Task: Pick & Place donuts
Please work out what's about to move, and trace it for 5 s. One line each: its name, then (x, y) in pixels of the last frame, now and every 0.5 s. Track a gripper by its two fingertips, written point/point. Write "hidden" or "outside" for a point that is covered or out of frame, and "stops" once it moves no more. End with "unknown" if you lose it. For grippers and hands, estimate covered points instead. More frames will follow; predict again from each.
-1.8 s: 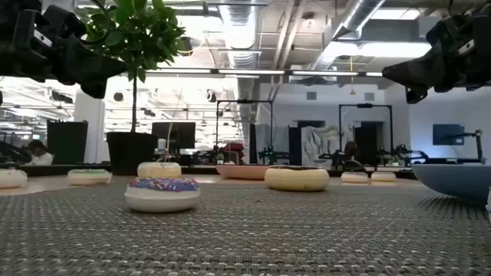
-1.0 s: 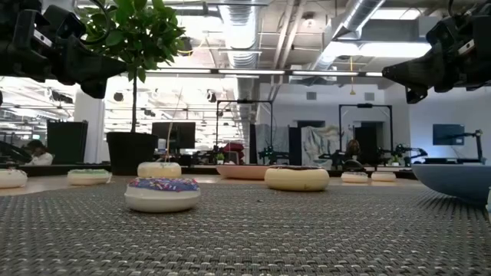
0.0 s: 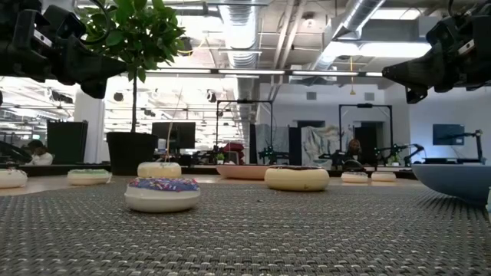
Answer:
robot's left gripper: (126, 69)/(126, 69) (126, 69)/(126, 69) (122, 52)/(122, 52) (164, 40)/(164, 40) (200, 32)/(200, 32) (177, 59)/(170, 60) (82, 34)/(29, 15) outside outside outside outside

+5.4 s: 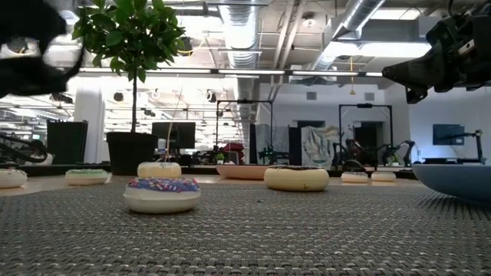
mint frosted donut: hidden (226, 59) (256, 88) (294, 133) (267, 151) (258, 162) (256, 165) stops
robot's left gripper: outside (149, 80)/(146, 67) (289, 96)/(300, 91) (279, 136)/(288, 136) (253, 150)/(261, 151) (246, 164)/(253, 165) (243, 162)/(254, 164) (251, 145)/(262, 145) (301, 110)/(304, 109) (294, 124)/(294, 124) (252, 99)/(252, 99)

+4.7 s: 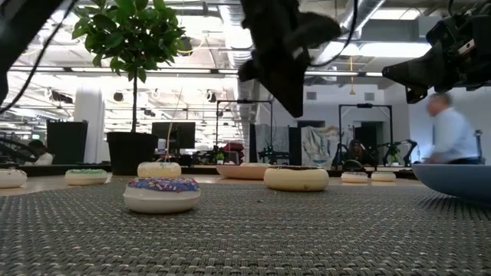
small white donut: (384, 176) (384, 176) (384, 176) (384, 176) (384, 176) (384, 176) (384, 176) (384, 176) (383, 160) (392, 127) hidden
robot's left gripper: (296, 118)/(296, 118) (203, 80)/(203, 80) (137, 78)/(137, 78) (133, 75)/(133, 75) (138, 78)/(138, 78) (141, 79)/(141, 79) (141, 79)/(141, 79) (141, 79)/(141, 79) (141, 79)/(141, 79) (140, 79)/(140, 79) (134, 77)/(134, 77)
robot's right gripper: (383, 75)/(383, 75) (381, 69)/(381, 69) (362, 54)/(362, 54) (365, 97)/(365, 98) (367, 136)/(386, 140) (364, 167)/(394, 168) (371, 181)/(396, 179) (374, 181)/(394, 180) (376, 178)/(393, 177) (371, 125)/(390, 129) (475, 115)/outside

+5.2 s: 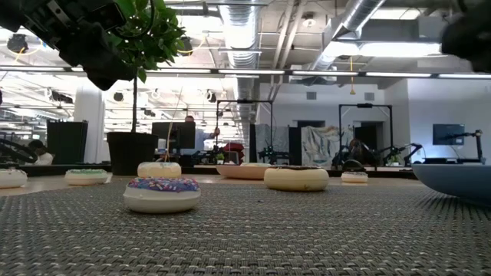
robot's left gripper: (134, 77)/(134, 77) (134, 77)/(134, 77) (131, 75)/(131, 75) (125, 70)/(125, 70) (134, 81)/(131, 76) (139, 93)/(135, 80) (105, 144)/(104, 137) (99, 163)/(95, 155) (106, 162)/(98, 155) (108, 161)/(92, 158) (101, 164)/(82, 163)
robot's right gripper: outside outside outside outside outside (488, 101)/outside (444, 108)/(487, 119) (436, 106)/(477, 119) (437, 106)/(476, 119) (436, 106)/(475, 119) (430, 106)/(468, 119)

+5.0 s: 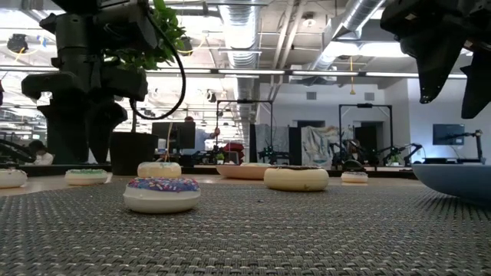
green sprinkled donut: (86, 177) (90, 176) (91, 176) (99, 161) (190, 67) (342, 64) (461, 114) (455, 139) (460, 140) (466, 142) (479, 156)
robot's left gripper: (101, 164)/(82, 163) (96, 181)/(80, 185) (95, 181)/(81, 184) (103, 166)/(95, 169) (194, 79)/(197, 71) (353, 68)/(377, 55) (455, 122)/outside (448, 148)/outside (448, 144)/outside (452, 141)/outside (470, 159)/outside
robot's right gripper: (430, 106)/(468, 119) (431, 106)/(468, 119) (432, 107)/(468, 120) (432, 107)/(467, 119) (414, 102)/(433, 111) (405, 91)/(415, 105) (401, 94)/(410, 105) stops

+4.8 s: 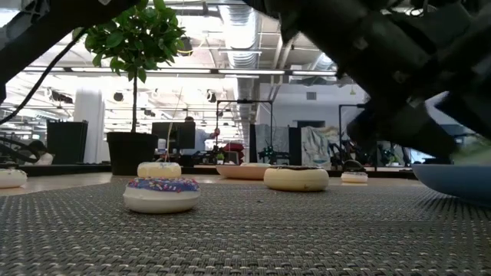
chocolate frosted donut: (296, 179) (296, 179) (296, 179) (296, 179) (296, 179) (296, 179) (296, 179) (296, 179) (296, 179) (299, 179) (286, 164)
robot's left gripper: (476, 161)/outside (465, 159)/outside (455, 146)/outside (365, 58)/(384, 44) (259, 51)/(259, 50) (141, 59)/(141, 59) (130, 76)/(130, 76) (112, 88)/(112, 88) (107, 84)/(107, 84) stops
robot's right gripper: (402, 93)/(410, 105) (404, 94)/(412, 106) (404, 95)/(413, 107) (405, 95)/(413, 107) (386, 83)/(395, 98) (306, 67)/(313, 84) (300, 126)/(312, 134) (298, 162)/(314, 166) (300, 171)/(317, 172) (303, 185)/(318, 186) (301, 181)/(312, 183)

